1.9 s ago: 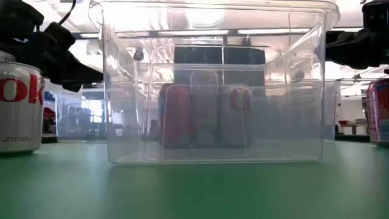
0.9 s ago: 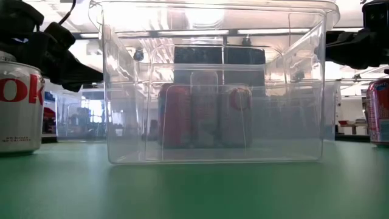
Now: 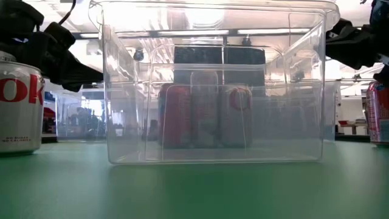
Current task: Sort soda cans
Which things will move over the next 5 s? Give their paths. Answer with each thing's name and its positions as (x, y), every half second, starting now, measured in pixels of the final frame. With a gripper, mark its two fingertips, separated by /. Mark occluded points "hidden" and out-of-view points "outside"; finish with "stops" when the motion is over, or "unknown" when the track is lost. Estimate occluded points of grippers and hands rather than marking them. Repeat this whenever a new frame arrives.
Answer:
clear plastic bin: (215, 83) (215, 83) (215, 83) (215, 83) (215, 81) (215, 78) (215, 74) (184, 34) (183, 13) (193, 42) (210, 84)
right gripper: (311, 47)/(314, 46) (310, 54)/(321, 61) (267, 47)/(276, 52) (241, 44)/(249, 46) outside outside (209, 25)/(213, 24) outside outside (200, 13)/(203, 13) (193, 54)/(196, 54)

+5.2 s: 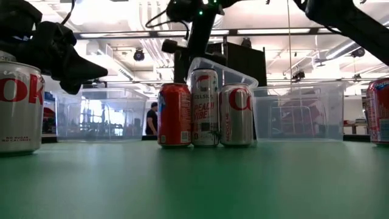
clear plastic bin: (218, 102) (219, 111) (219, 111) (219, 111) (211, 111) (205, 111) (198, 111) (194, 111) (200, 109) (206, 108) (206, 106)
left gripper: (108, 72)/(106, 71) (108, 71)/(106, 69) (108, 71)/(106, 69) (109, 68)/(106, 66) (109, 67)/(106, 66) (109, 57)/(107, 55) (109, 46)/(107, 45) (110, 38)/(107, 37) (111, 38)/(109, 37) stops
right gripper: (189, 74)/(192, 75) (186, 90)/(190, 90) (198, 66)/(213, 67) (241, 69)/(256, 68) (240, 94)/(250, 94) (227, 88)/(235, 88) (214, 81)/(221, 83) (204, 77)/(210, 79) (208, 79)/(213, 80) (212, 81)/(215, 82) (212, 81)/(215, 81)

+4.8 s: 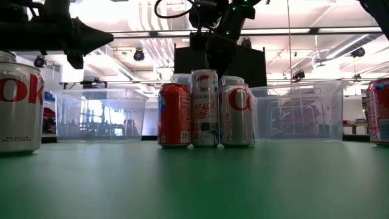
clear plastic bin: (207, 106) (205, 106) (203, 107) (199, 109) (196, 110) stops
clear plastic bin: (298, 111) (298, 111) (298, 111) (298, 111) (298, 111) (298, 111) (298, 111) (296, 111) (291, 111) (285, 111) (285, 111)
left gripper: (114, 38)/(111, 37) (114, 38)/(111, 37) (114, 38)/(111, 36) (114, 37)/(111, 36) (114, 37)/(111, 36) (114, 38)/(112, 37) (115, 36)/(112, 34) (115, 30)/(112, 28) (115, 27)/(112, 26) (114, 25)/(112, 24) (118, 34)/(115, 32)
right gripper: (213, 82)/(216, 82) (211, 80)/(214, 80) (209, 81)/(213, 81) (203, 77)/(209, 78) (197, 74)/(205, 76) (228, 73)/(235, 75) (280, 84)/(284, 84) (276, 99)/(280, 99) (261, 104)/(265, 104) (247, 109)/(250, 109) (244, 104)/(248, 104)

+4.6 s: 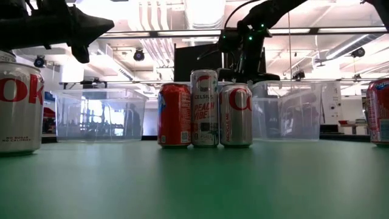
clear plastic bin: (100, 115) (100, 115) (100, 115) (100, 115) (100, 115) (100, 115) (105, 112) (111, 109) (116, 112) (120, 113) (121, 113)
left gripper: (114, 25)/(112, 23) (119, 36)/(116, 34) (123, 47)/(121, 45) (130, 64)/(127, 63) (137, 84)/(135, 83) (143, 103)/(142, 103) (124, 97)/(125, 96) (105, 91)/(108, 89) (109, 95)/(112, 94) (113, 93)/(116, 92) (117, 80)/(121, 79)
right gripper: (244, 109)/(247, 109) (244, 102)/(249, 102) (243, 95)/(250, 95) (253, 83)/(261, 84) (265, 70)/(273, 73) (278, 58)/(286, 61) (277, 54)/(284, 59) (275, 51)/(283, 56) (272, 49)/(280, 56) stops

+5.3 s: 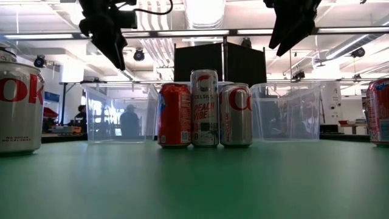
left gripper: (120, 70)/(124, 69) (125, 68)/(127, 66) (124, 82)/(127, 81) (115, 91)/(118, 90) (117, 92)/(119, 91) (116, 93)/(120, 92) (116, 83)/(120, 82) (128, 40)/(128, 39) (126, 12)/(123, 10) (124, 7)/(122, 5) (125, 5)/(122, 4)
right gripper: (271, 48)/(279, 56) (282, 35)/(282, 46) (288, 47)/(289, 57) (289, 51)/(291, 60) (280, 40)/(283, 53) (276, 34)/(279, 49) (256, 34)/(262, 47) (206, 44)/(226, 54) (187, 60)/(217, 66) (187, 73)/(216, 78) (189, 85)/(215, 87)

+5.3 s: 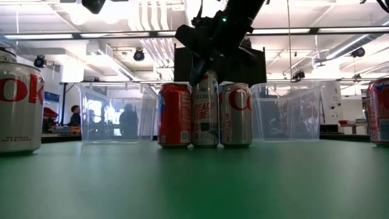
tall white Celsius can: (205, 108) (202, 96) (211, 34) (260, 49) (267, 88) (268, 110) (267, 115) stops
left gripper: outside outside outside outside outside outside outside outside (48, 15)/(109, 9) (69, 23)/(129, 10) (77, 21)/(136, 5)
right gripper: (191, 85)/(215, 86) (189, 69)/(215, 70) (204, 0)/(227, 6) (253, 29)/(270, 28) (258, 72)/(270, 72) (258, 94)/(270, 94) (260, 86)/(270, 89) (266, 57)/(274, 63) (345, 52)/(346, 49) outside outside

